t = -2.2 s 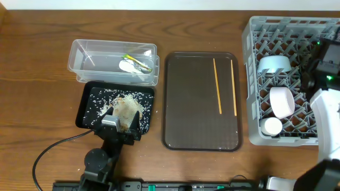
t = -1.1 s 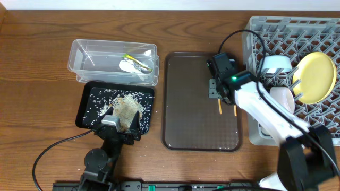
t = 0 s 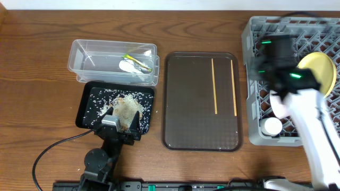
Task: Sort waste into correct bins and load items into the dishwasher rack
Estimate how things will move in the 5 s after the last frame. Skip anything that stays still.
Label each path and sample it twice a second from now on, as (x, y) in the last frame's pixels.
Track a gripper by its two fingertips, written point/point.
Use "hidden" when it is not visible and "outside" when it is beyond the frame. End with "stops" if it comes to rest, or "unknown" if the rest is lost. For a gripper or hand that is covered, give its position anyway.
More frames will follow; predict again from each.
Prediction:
wooden chopstick: (214, 86) (215, 86) (215, 86) (229, 74) (280, 60) (297, 64) (290, 74) (287, 77) stops
robot's right gripper: (260, 63)/(260, 63) (233, 79)/(247, 78) (213, 92)/(222, 91) (221, 94)/(221, 94) (300, 57)/(300, 57) (291, 69)/(306, 69) (233, 73)/(244, 73) (223, 87)/(231, 87) (225, 88)/(233, 87) (232, 89)/(234, 89) (228, 89)/(228, 89)

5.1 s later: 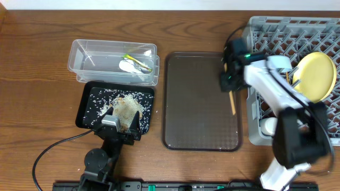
wooden chopstick: (229, 86) (276, 67) (286, 73) stops
robot's right gripper: (231, 83)/(231, 83) (304, 56)/(304, 56) (295, 62)/(311, 63) (263, 81)/(299, 73) (272, 131)/(313, 122) (255, 123)/(288, 119) (243, 123)/(271, 120) (243, 122)/(271, 120) (243, 122)/(271, 120) (251, 107)/(282, 106) (251, 108)/(280, 107)

